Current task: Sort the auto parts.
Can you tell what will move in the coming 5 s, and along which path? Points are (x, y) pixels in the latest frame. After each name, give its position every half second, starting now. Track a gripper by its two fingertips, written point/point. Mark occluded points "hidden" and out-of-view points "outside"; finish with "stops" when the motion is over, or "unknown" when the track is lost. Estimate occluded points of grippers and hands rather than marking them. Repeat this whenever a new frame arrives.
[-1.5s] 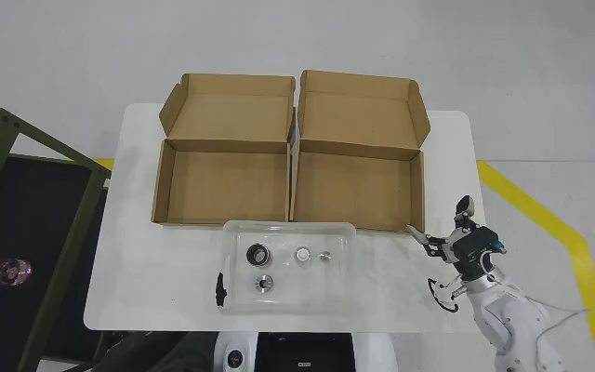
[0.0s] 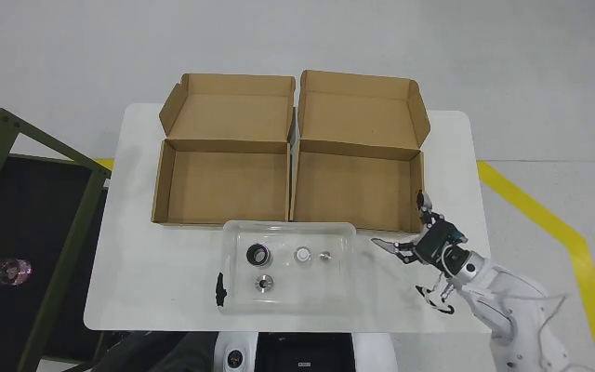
white plastic bottle: (302, 255) (302, 255) (302, 255) (302, 255) (302, 255) (302, 255) (297, 259) (295, 258) (308, 232) (322, 199) (324, 176)
robot's right gripper: (370, 243)/(413, 192) (336, 269)/(362, 206) (309, 292)/(322, 222) (293, 303)/(300, 234) (294, 300)/(299, 235) (292, 282)/(296, 240) (287, 269)/(289, 253) (285, 268)/(287, 250) (297, 238)/(301, 218) (309, 207)/(316, 187) (312, 182)/(320, 165)

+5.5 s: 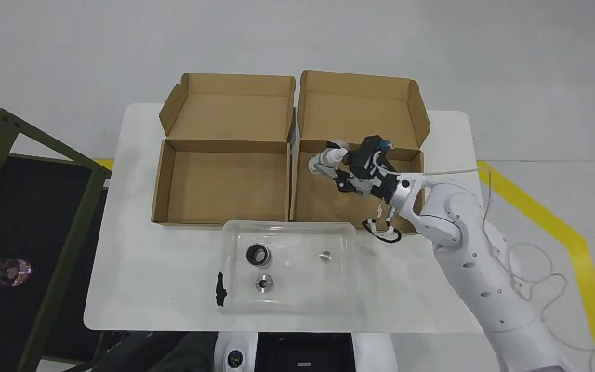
robot's right gripper: (316, 163)/(324, 150) (311, 163)/(318, 151) (308, 166)/(316, 155) (299, 180)/(325, 137) (301, 206)/(327, 145) (296, 262)/(308, 192) (305, 290)/(308, 222) (318, 295)/(316, 231) (323, 290)/(320, 231) (321, 271)/(320, 248) (307, 264)/(307, 257)

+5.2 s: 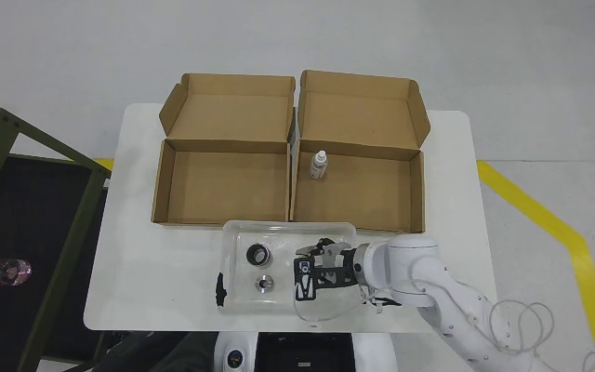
small shiny metal part: hidden (294, 246) (298, 215) (310, 190) hidden hidden hidden hidden (320, 189) stops
robot's right gripper: (301, 264)/(301, 256) (289, 251)/(290, 243) (294, 221)/(295, 212) (303, 195)/(304, 187) (310, 192)/(311, 186) (314, 193)/(315, 187) (314, 194)/(315, 188) (303, 199)/(306, 181) (278, 228)/(279, 204) (258, 260)/(258, 234) (253, 273)/(252, 243)

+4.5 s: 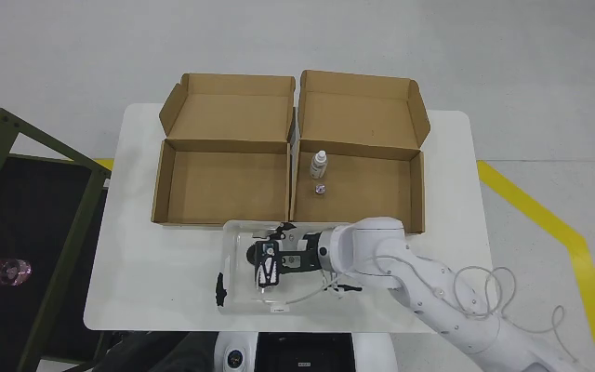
black cylindrical sleeve: (258, 255) (258, 255) (258, 255) (258, 255) (258, 255) (252, 255) (246, 253) (245, 236) (251, 206) (258, 178) (263, 167)
robot's right gripper: (258, 260)/(258, 234) (253, 273)/(252, 243) (255, 272)/(255, 240) (256, 271)/(255, 239) (253, 269)/(252, 238) (246, 270)/(244, 242) (242, 271)/(239, 240) (241, 256)/(240, 224) (246, 219)/(249, 188) (250, 190)/(255, 162) (253, 178)/(261, 153)

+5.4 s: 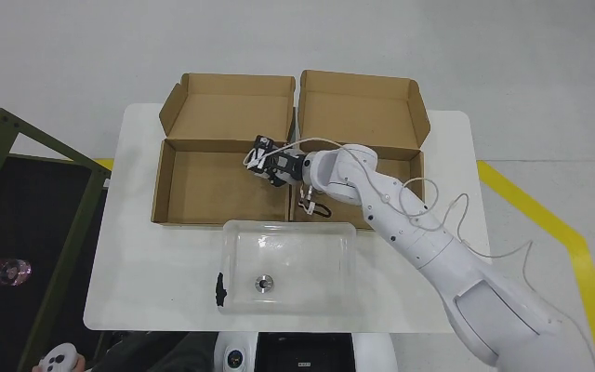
robot's right gripper: (256, 175)/(264, 151) (256, 175)/(265, 152) (256, 178)/(266, 152) (242, 178)/(251, 146) (233, 215)/(238, 176) (242, 264)/(242, 227) (254, 289)/(251, 254) (263, 301)/(257, 265) (265, 299)/(259, 263) (262, 297)/(257, 267) (255, 291)/(252, 274)

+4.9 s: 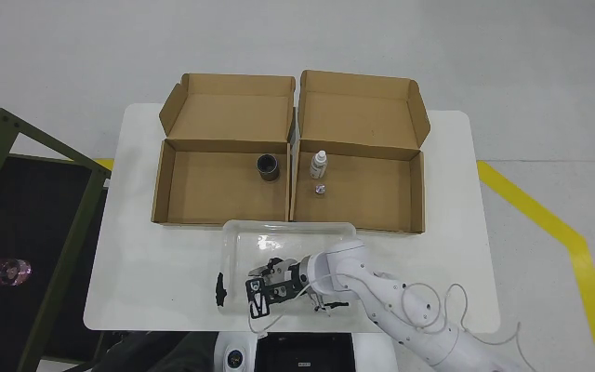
silver flanged bushing: (259, 283) (251, 273) (248, 246) (245, 219) (253, 200) (257, 191) hidden hidden hidden (263, 192) (263, 192)
robot's right gripper: (257, 292)/(254, 275) (246, 284)/(244, 265) (238, 263)/(236, 242) (240, 232)/(241, 211) (244, 208)/(247, 189) (251, 200)/(253, 183) (253, 197)/(255, 181) (255, 201)/(256, 186) (256, 202)/(257, 187) (255, 205)/(257, 185) (245, 201)/(247, 177)

